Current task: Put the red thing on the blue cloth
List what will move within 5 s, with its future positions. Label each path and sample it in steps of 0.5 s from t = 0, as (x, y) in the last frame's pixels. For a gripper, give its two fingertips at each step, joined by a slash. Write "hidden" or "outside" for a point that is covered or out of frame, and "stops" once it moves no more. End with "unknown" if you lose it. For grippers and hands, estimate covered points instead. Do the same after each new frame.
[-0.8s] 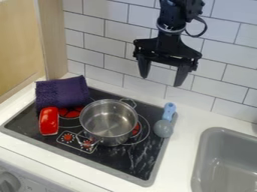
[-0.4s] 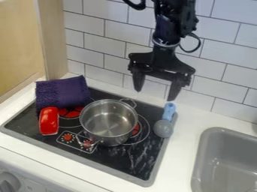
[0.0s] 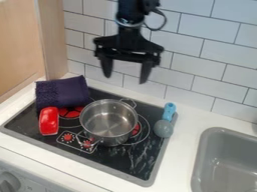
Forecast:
red and white toy sushi: (49, 121) (49, 121) (49, 121) (50, 120) (54, 117) (58, 113) (63, 110) (65, 92) (67, 74) (65, 81) (66, 86)
black robot gripper: (108, 77)/(142, 83) (57, 91)/(94, 92) (12, 109)/(52, 105) (22, 116)/(57, 113) (31, 116)/(64, 113) (40, 116)/(70, 113) (49, 116)/(76, 112) (52, 98)/(79, 95) (56, 80)/(81, 77) (55, 87)/(78, 84) (56, 93)/(80, 90)

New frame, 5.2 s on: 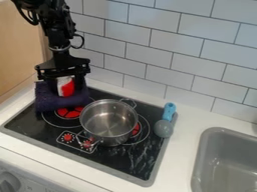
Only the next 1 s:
black robot gripper: (55, 93)/(80, 90) (49, 79)/(77, 76) (42, 65)/(74, 61)

